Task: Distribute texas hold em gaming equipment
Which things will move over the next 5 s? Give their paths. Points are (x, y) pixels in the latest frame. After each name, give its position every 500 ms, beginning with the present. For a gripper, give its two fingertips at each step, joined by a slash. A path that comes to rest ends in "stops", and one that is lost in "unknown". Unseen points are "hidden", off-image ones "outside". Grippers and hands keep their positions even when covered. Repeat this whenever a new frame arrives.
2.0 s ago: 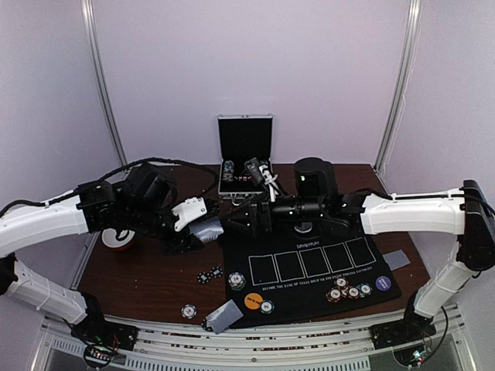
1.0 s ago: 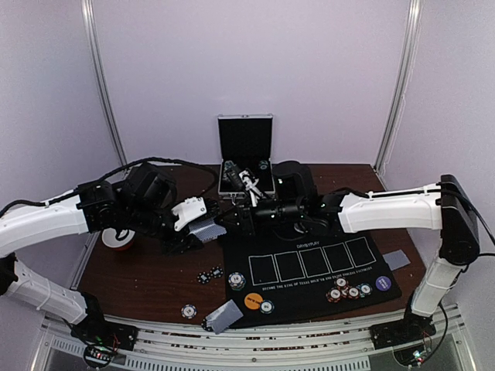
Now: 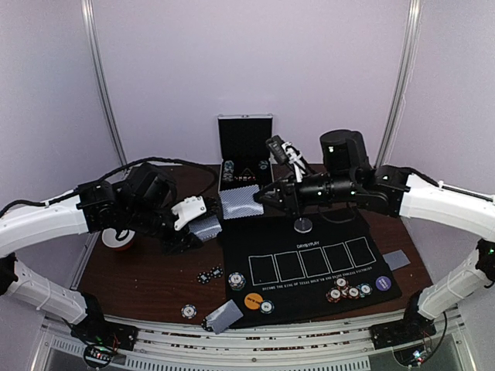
blue-backed playing card: (241, 202) (231, 253) (220, 305) (219, 316) stops
blue-backed playing card: (204, 228) (202, 225) (199, 222) (199, 223) (200, 224) (201, 226) (201, 226) (202, 224) (206, 220) (220, 212) (326, 181)
right gripper: (254, 196)/(254, 199) (239, 245)/(241, 248) (225, 295)/(228, 298) (227, 271)/(230, 276) (233, 225)/(237, 233) (233, 191)/(237, 202) (209, 208)/(213, 218) (207, 212)/(210, 217) (211, 213)/(213, 216) (226, 205)/(227, 207) (330, 176)/(332, 179)

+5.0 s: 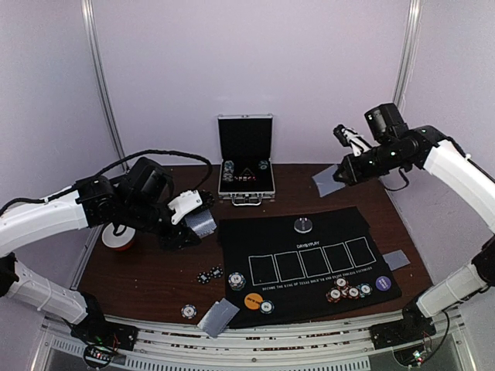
blue-backed playing card: (329, 180) (381, 228) (395, 246) (394, 251) (395, 253) (397, 255) stops
right gripper: (333, 175)/(335, 179) (383, 223)/(385, 225) (396, 240)/(399, 242) (396, 244)/(398, 246) (397, 246)/(400, 247) (397, 248)/(402, 247) (367, 239)/(376, 235) (265, 216)/(271, 222) (207, 206)/(211, 217) (204, 210)/(207, 217) (208, 212)/(210, 215)

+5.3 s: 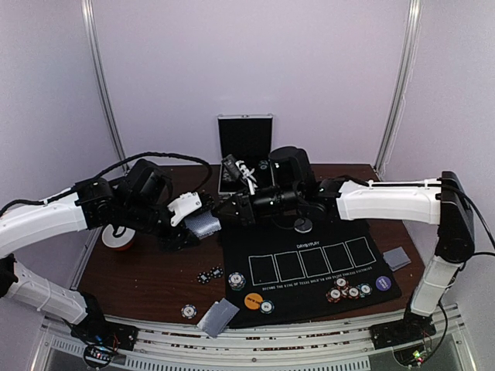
two of diamonds card: (203, 223) (220, 205) (254, 189) hidden hidden hidden hidden (265, 267) stops
right gripper: (211, 211)/(213, 214) (231, 195)/(232, 198) (266, 199)/(267, 201) (270, 249)/(271, 252) (264, 265)/(265, 268) (262, 267)/(264, 270) (262, 266)/(265, 270) (268, 260)/(272, 268) (274, 262)/(278, 267) (276, 265)/(280, 267) (275, 267)/(278, 268)

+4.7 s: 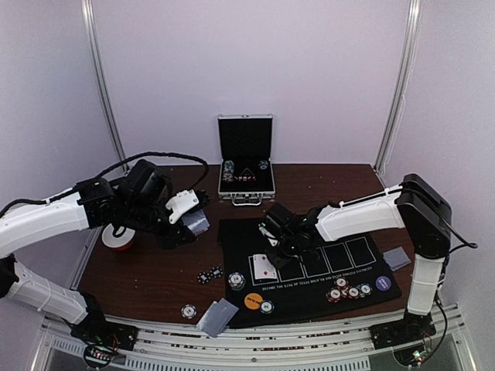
eight of diamonds card: (195, 222) (195, 223) (195, 223) (195, 223) (196, 221) (200, 216) (216, 201) (285, 211) hidden hidden hidden
right gripper: (275, 266)/(278, 267) (274, 267)/(277, 269) (222, 213)/(228, 223) (196, 219)/(201, 225) (196, 217)/(198, 220) (206, 210)/(208, 213) (226, 196)/(227, 200) (286, 212)/(289, 215) (286, 253)/(288, 255) (288, 264)/(290, 267) (289, 263)/(292, 266)

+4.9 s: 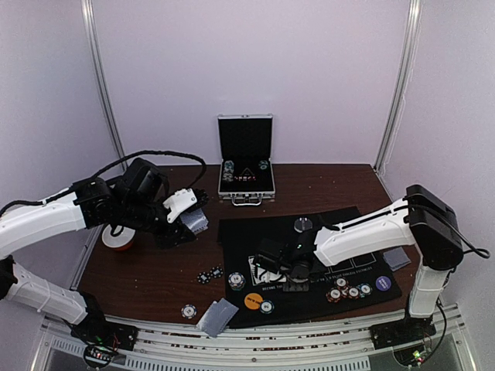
red face card: (193, 221) (193, 221) (193, 221) (194, 221) (194, 222) (194, 222) (198, 220) (205, 216) (238, 199) hidden (315, 259)
right gripper: (289, 263)/(292, 266) (288, 262)/(292, 267) (278, 248)/(286, 254) (245, 228)/(252, 237) (202, 207)/(206, 217) (189, 218)/(191, 222) (200, 214)/(202, 217) (212, 212)/(213, 215) (245, 195)/(246, 198) (309, 238)/(312, 240) (316, 255)/(319, 258)

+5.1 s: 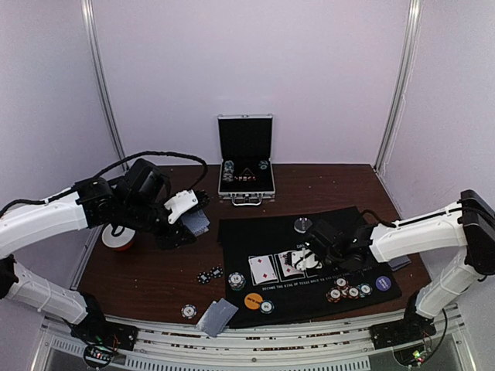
right gripper: (316, 257)/(318, 260) (313, 260)/(316, 263) (312, 259)/(316, 265) (313, 258)/(317, 265) (305, 245)/(310, 253) (234, 199)/(240, 208) (200, 215)/(204, 222) (198, 218)/(200, 222) (202, 216)/(203, 219) (207, 213)/(208, 217) (207, 214)/(208, 217)

